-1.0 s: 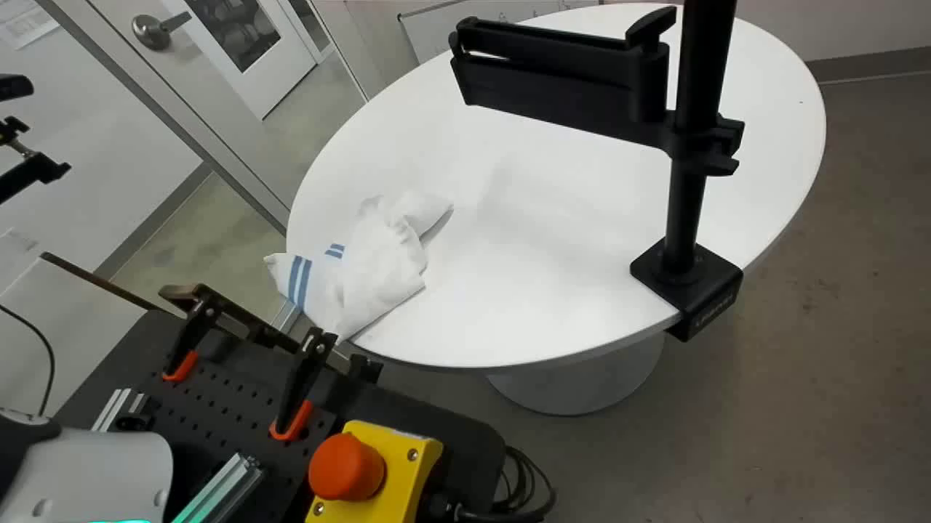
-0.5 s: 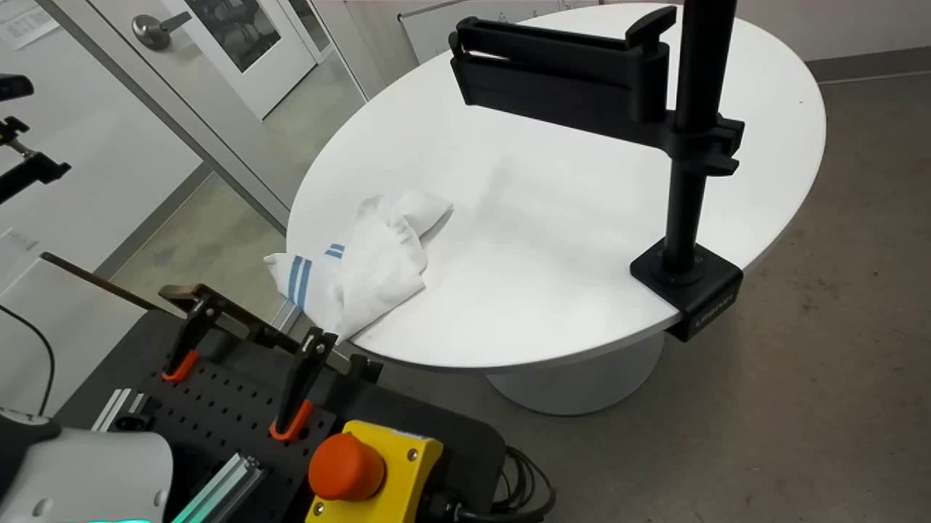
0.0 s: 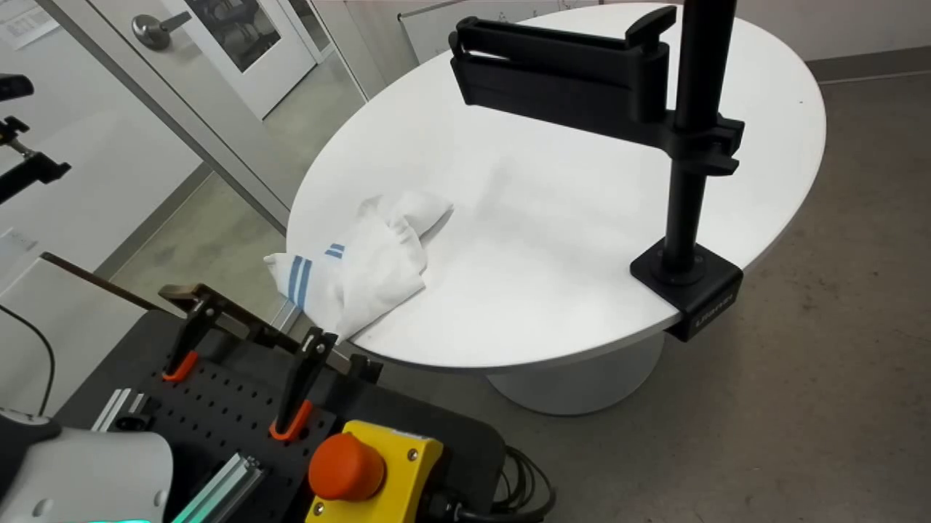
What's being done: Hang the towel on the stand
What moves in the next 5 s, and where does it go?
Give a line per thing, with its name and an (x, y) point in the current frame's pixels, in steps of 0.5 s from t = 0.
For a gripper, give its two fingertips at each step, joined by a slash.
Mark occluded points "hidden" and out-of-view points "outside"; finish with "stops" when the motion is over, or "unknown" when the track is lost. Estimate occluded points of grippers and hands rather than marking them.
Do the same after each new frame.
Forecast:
white towel with blue stripes: (365, 263) (365, 263) (365, 263) (365, 263) (365, 263) (365, 263) (365, 263) (365, 263) (365, 263) (372, 259) (388, 228)
gripper: outside outside (351, 8)/(289, 49) (382, 67)/(332, 103) (383, 104)/(342, 130) (409, 157)/(371, 171) (424, 197)/(386, 204) (435, 210)/(398, 213) (431, 221)/(410, 223) (425, 218)/(424, 218) (417, 161)/(415, 161)

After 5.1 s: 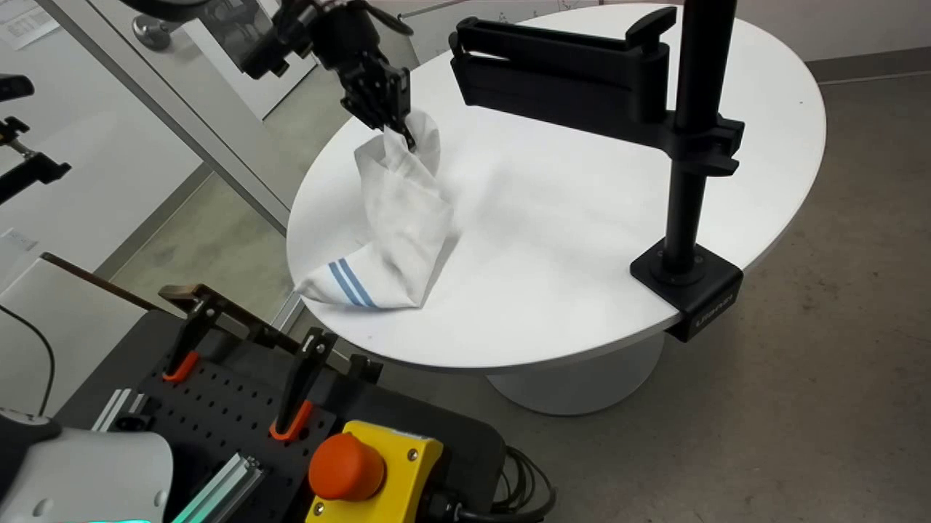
white towel with blue stripes: (390, 224) (379, 168) (346, 116) (363, 101) (380, 86) (441, 79) (490, 76) (520, 93) (534, 116) stops
gripper: (411, 152)/(410, 152) (360, 97)/(359, 98) outside outside outside outside outside outside outside outside outside

